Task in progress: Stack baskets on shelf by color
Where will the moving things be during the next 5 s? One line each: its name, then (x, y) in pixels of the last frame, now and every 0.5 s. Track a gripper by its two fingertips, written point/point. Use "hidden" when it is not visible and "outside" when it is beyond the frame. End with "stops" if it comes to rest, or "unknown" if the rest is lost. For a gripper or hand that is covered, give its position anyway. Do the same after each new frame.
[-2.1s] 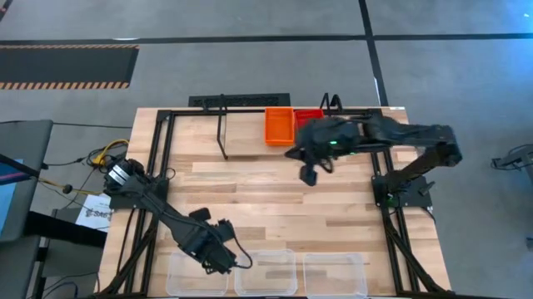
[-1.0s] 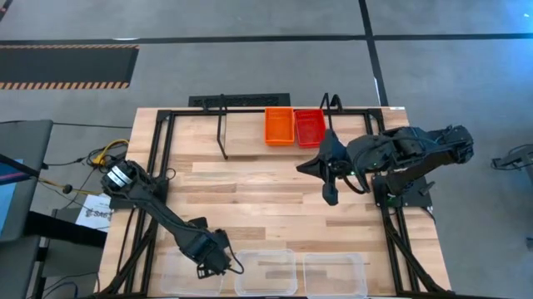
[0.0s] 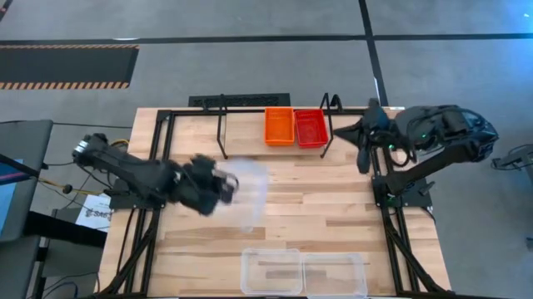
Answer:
clear plastic basket: (236, 195) (240, 168) (243, 141) (246, 131) (246, 131) (247, 130) (248, 130) (245, 133) (245, 133) (247, 130) (249, 129)
robot's left gripper: (227, 175)/(227, 175) (234, 126)/(234, 126) (230, 123)/(230, 123) (228, 121)/(228, 121) (233, 121)/(233, 121) (234, 122)/(234, 122) (235, 124)/(235, 124) (231, 129)/(231, 129) (231, 128)/(231, 128) (231, 126)/(231, 126) (234, 122)/(237, 123)
robot's right gripper: (333, 134)/(333, 134) (343, 123)/(343, 123) (346, 128)/(346, 128) stops

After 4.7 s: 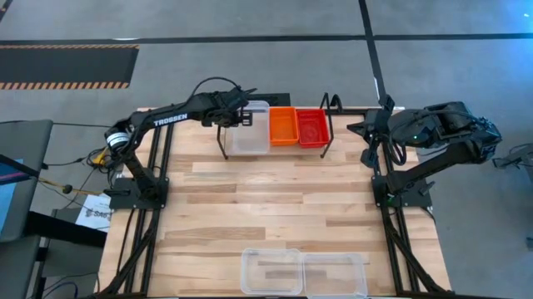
clear plastic basket: (272, 272) (272, 272) (272, 272) (272, 272) (272, 272) (272, 272) (271, 271) (271, 269) (267, 256) (271, 235) (283, 214)
robot's left gripper: (235, 122)/(236, 122) (233, 122)/(236, 122) (232, 104)/(232, 104) (253, 154)/(253, 154) (239, 216)/(239, 216) (256, 240)/(255, 243) (276, 246)/(274, 255) (274, 243)/(273, 252) (269, 231)/(268, 239) (262, 212)/(262, 212) (286, 203)/(286, 203)
robot's right gripper: (347, 129)/(347, 129) (347, 129)/(347, 129) (348, 130)/(348, 130) (348, 130)/(348, 130) (346, 136)/(346, 136) (342, 141)/(342, 140) (346, 141)/(346, 140) (354, 141)/(354, 141) (366, 177)/(366, 177) (355, 215)/(355, 215) (357, 218)/(357, 218)

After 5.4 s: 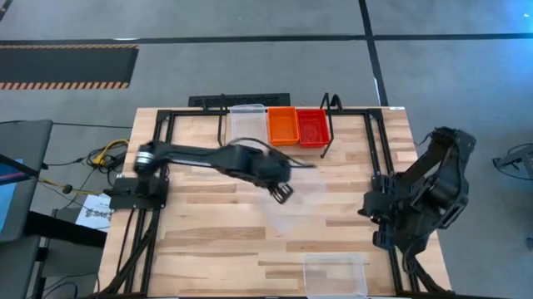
clear plastic basket: (293, 198) (259, 135) (252, 112) (252, 112) (251, 117) (249, 123) (250, 126) (255, 124) stops
robot's left gripper: (279, 178)/(279, 178) (240, 130)/(240, 130) (234, 115)/(234, 115) (233, 113)/(233, 113) (235, 116)/(235, 116) (233, 123)/(233, 123) (232, 127)/(232, 127) (237, 122)/(237, 122) stops
robot's right gripper: (360, 211)/(360, 211) (356, 197)/(356, 197) (356, 197)/(356, 197) (356, 197)/(356, 197) (356, 197)/(356, 197) (356, 197)/(356, 197) (355, 197)/(355, 197) (355, 197)/(355, 197) (354, 199)/(354, 199) stops

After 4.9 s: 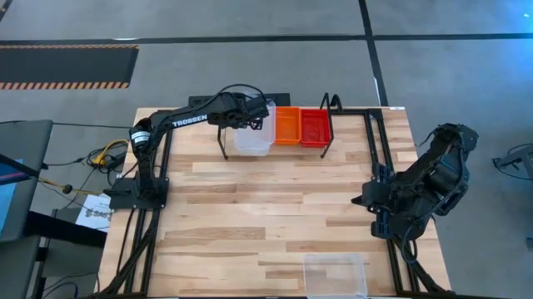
robot's left gripper: (238, 118)/(239, 119) (233, 118)/(237, 118) (236, 117)/(236, 117) (242, 118)/(242, 118) (240, 129)/(240, 129) (238, 125)/(246, 126) (240, 132)/(249, 136) (241, 174)/(249, 181) (238, 193)/(246, 202) (229, 164)/(237, 174) (226, 158)/(235, 167)
robot's right gripper: (352, 202)/(352, 201) (352, 202)/(352, 201) (352, 202)/(352, 202) (352, 202)/(352, 202) (352, 202)/(352, 202) (352, 202)/(352, 202) (350, 199)/(350, 198) (344, 179)/(344, 177) (358, 154)/(358, 154) (347, 156)/(347, 156) (349, 150)/(349, 150)

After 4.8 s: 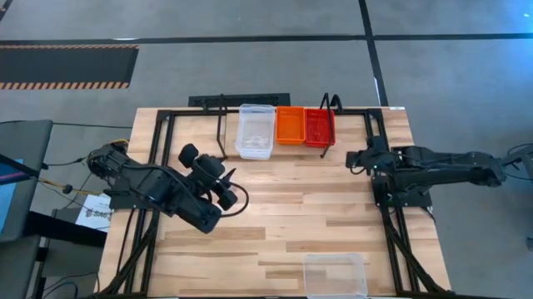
clear plastic basket: (256, 134) (256, 134) (252, 133) (249, 133) (246, 132) stops
clear plastic basket: (256, 132) (256, 132) (252, 132) (249, 131) (246, 130) stops
orange basket: (291, 125) (291, 125) (287, 125) (283, 124) (279, 124) stops
red basket: (320, 128) (320, 128) (316, 127) (312, 127) (308, 126) stops
robot's right gripper: (351, 154)/(351, 154) (341, 143)/(341, 143) (335, 135)/(335, 135) (321, 133)/(321, 133) (325, 131)/(325, 131) (327, 131)/(327, 131) (319, 126)/(319, 126) (321, 129)/(321, 129) (320, 127)/(320, 127) (320, 125)/(320, 125) (324, 132)/(324, 132)

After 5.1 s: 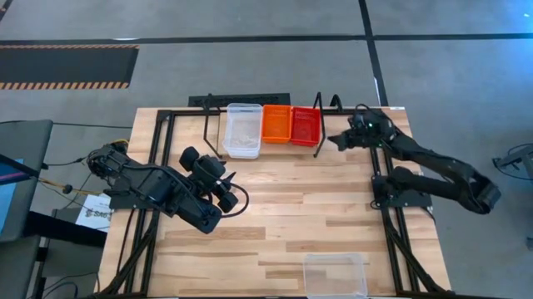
clear plastic basket: (335, 276) (335, 276) (335, 276) (335, 276) (335, 276) (335, 276) (333, 279) (330, 275) (314, 243) (293, 214) (296, 215)
robot's right gripper: (327, 137)/(327, 137) (331, 166)/(331, 166) (331, 190)/(331, 190) (344, 222)/(344, 222) (365, 245)/(366, 244) (361, 265)/(372, 259) (356, 270)/(366, 265) (355, 256)/(356, 256) (319, 209)/(319, 208) (289, 181)/(289, 181) (287, 190)/(287, 190)

